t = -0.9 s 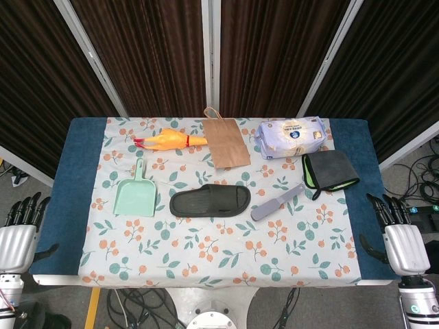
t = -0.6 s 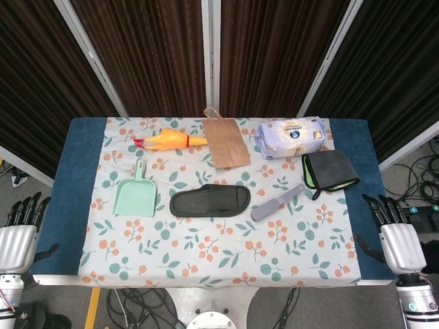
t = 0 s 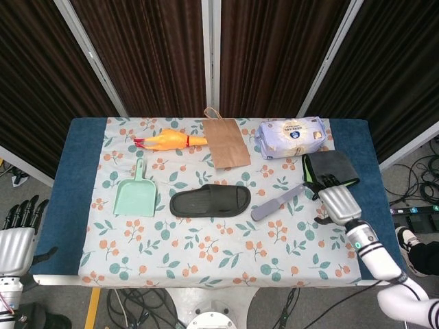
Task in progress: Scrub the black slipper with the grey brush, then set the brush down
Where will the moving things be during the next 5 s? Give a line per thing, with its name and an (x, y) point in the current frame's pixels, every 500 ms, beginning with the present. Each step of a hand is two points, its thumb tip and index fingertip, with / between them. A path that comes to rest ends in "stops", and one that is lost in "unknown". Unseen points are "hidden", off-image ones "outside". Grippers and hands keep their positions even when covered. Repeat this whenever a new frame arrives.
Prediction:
grey brush: (276, 202) (276, 202) (276, 202) (276, 204) (274, 201) (274, 192) (272, 185) (263, 184) (253, 191) (243, 196) (245, 197)
left robot hand: (57, 247)/(48, 200) (56, 247)/(47, 199) (56, 247)/(46, 201) (53, 248)/(42, 201) (52, 247)/(41, 201) (69, 235)/(61, 188) (122, 221)/(128, 177) (172, 214)/(185, 175) (187, 214)/(203, 181) (190, 216)/(204, 185) (191, 217)/(204, 187)
right robot hand: (315, 219)/(303, 184) (292, 208)/(281, 185) (290, 208)/(283, 192) (283, 208)/(280, 195) (279, 205)/(278, 195) (280, 197)/(279, 189) (279, 190)/(276, 181) (270, 190)/(267, 181) (261, 195)/(257, 187) (251, 200)/(247, 192) (253, 200)/(249, 192)

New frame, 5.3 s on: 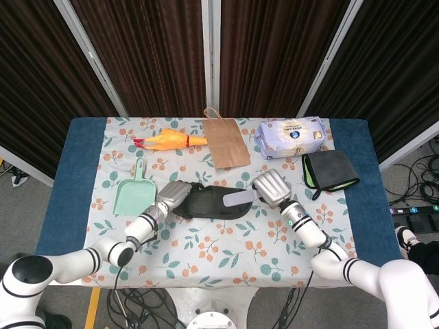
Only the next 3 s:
grey brush: (250, 195) (241, 202) (254, 194) (240, 194) (270, 188) (281, 194) (279, 202)
left robot hand: (191, 217)/(204, 188) (188, 217)/(202, 188) (188, 217)/(202, 188) (188, 218)/(202, 188) (187, 214)/(201, 183) (173, 203)/(187, 167) (131, 195)/(135, 151)
right robot hand: (259, 199)/(254, 191) (250, 204)/(245, 195) (263, 197)/(258, 189) (249, 197)/(244, 189) (278, 192)/(273, 184) (290, 199)/(284, 185) (292, 204)/(280, 174)

